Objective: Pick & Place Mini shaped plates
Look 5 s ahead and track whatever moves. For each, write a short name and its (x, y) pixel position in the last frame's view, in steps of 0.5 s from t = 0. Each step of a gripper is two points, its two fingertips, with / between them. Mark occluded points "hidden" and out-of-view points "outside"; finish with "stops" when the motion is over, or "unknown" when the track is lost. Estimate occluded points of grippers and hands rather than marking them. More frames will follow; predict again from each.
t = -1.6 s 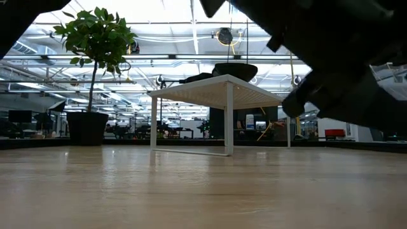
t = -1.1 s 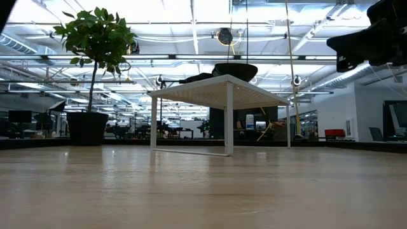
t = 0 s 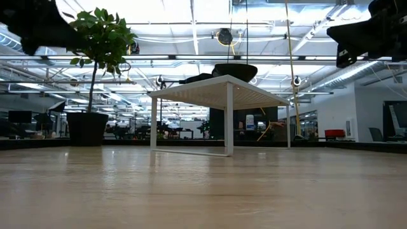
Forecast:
robot's left gripper: (93, 45)/(93, 45) (100, 45)/(100, 45) (83, 28)/(83, 28) (88, 33)/(84, 29) stops
robot's right gripper: (329, 35)/(329, 35) (329, 27)/(329, 27) (326, 25)/(326, 25) outside outside/(339, 16) outside outside outside outside (239, 27)/(239, 27) (227, 52)/(227, 52)

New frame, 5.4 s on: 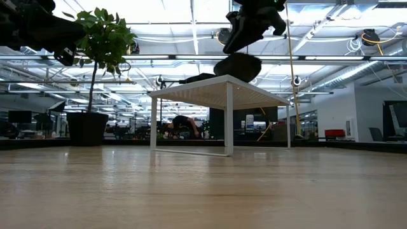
dark shallow dish: (238, 68) (235, 70) (232, 71) stops
robot's right gripper: (228, 52)/(226, 51) (236, 17)/(234, 18) (247, 80)/(247, 80) (236, 59)/(236, 59) (280, 12)/(280, 12) (325, 30)/(325, 30) (335, 19)/(335, 19) (333, 49)/(333, 49) (332, 52)/(332, 52) stops

